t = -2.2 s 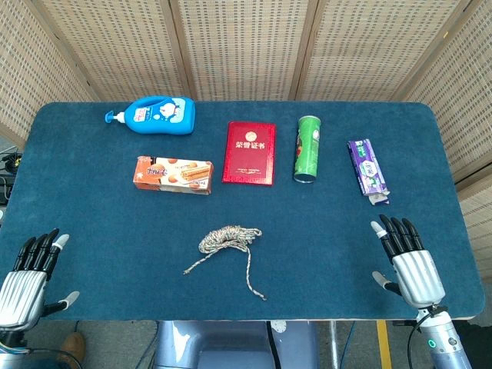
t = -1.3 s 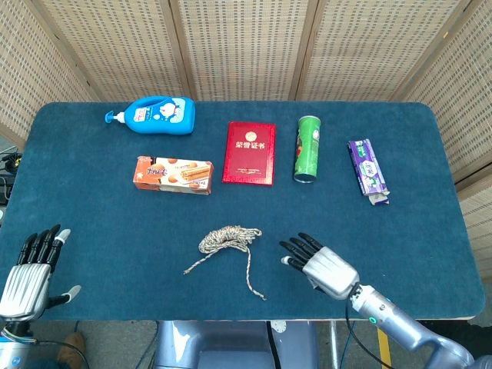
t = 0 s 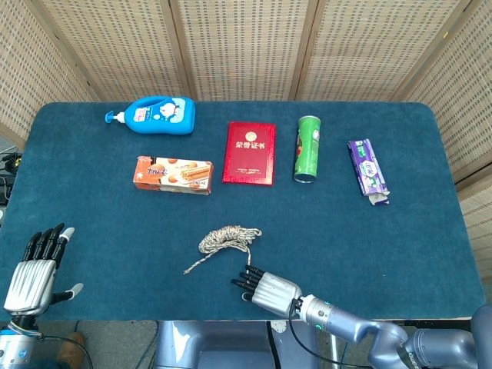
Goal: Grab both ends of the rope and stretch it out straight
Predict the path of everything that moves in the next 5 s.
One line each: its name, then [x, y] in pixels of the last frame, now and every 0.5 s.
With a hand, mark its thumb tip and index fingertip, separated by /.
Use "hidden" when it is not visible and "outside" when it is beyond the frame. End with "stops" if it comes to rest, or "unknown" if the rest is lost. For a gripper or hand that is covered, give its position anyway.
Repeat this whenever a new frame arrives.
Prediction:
left robot hand: [81, 284]/[73, 228] [83, 286]/[75, 229] [84, 286]/[76, 230] [84, 287]/[76, 231] [84, 288]/[76, 231] [84, 288]/[76, 231] [85, 288]/[77, 231] [85, 288]/[78, 231] [85, 288]/[78, 231] [103, 283]/[106, 229] [137, 276]/[145, 240]
right robot hand: [255, 298]/[244, 298] [266, 286]/[260, 285] [281, 267]/[271, 262] [281, 263]/[270, 255] [275, 267]/[266, 259] [274, 268]/[267, 262] [273, 268]/[269, 264] stops

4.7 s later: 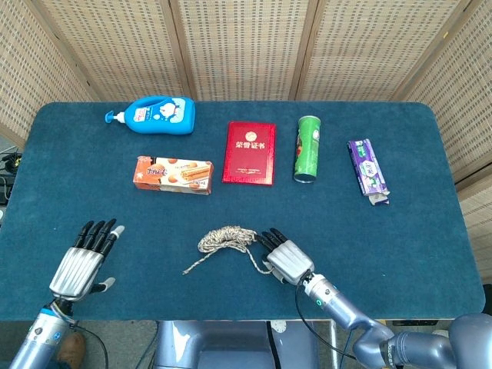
left robot hand: [114, 279]/[123, 227] [152, 274]/[159, 248] [171, 274]/[174, 254] [184, 274]/[186, 256] [189, 274]/[191, 257] [192, 274]/[195, 257] [190, 268]/[192, 254] [189, 264]/[191, 252] [189, 261]/[191, 254] stops

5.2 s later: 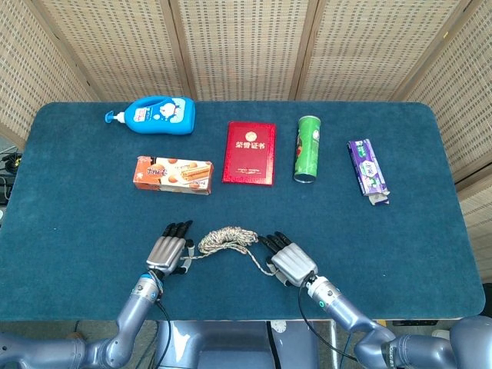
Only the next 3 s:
coiled speckled rope: [228, 242] [228, 242] [224, 242] [220, 242] [222, 240] [223, 230] [226, 244]
left robot hand: [190, 259]/[191, 255] [188, 256]/[189, 253] [172, 246]/[173, 243] [140, 231]/[142, 227] [120, 227]/[121, 223] [110, 228]/[110, 218] [113, 241]/[108, 190]
right robot hand: [275, 272]/[272, 269] [276, 272]/[273, 269] [283, 266]/[280, 263] [307, 250]/[304, 247] [340, 238]/[338, 234] [354, 239]/[351, 230] [353, 247]/[341, 201]

